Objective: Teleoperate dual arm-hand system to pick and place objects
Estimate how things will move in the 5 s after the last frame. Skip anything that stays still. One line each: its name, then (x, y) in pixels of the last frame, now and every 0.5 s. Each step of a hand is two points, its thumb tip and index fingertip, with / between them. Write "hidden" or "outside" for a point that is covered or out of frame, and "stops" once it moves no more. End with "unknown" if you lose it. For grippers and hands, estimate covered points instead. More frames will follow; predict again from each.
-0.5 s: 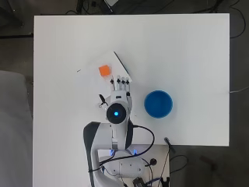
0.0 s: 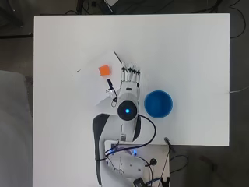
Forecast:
orange cube: (105, 71) (105, 71) (105, 71) (105, 71) (108, 63) (158, 49) (173, 88) (157, 96) (159, 102) (160, 100) (160, 99)
white five-fingered robot hand: (108, 79)/(123, 64) (103, 74)/(117, 58) (98, 70)/(110, 53) (96, 74)/(106, 59) (101, 68)/(108, 54) (150, 54)/(160, 42) (165, 92)/(177, 83) (149, 100)/(161, 90) (146, 101)/(164, 89) (148, 94)/(170, 80) (135, 93)/(153, 75)

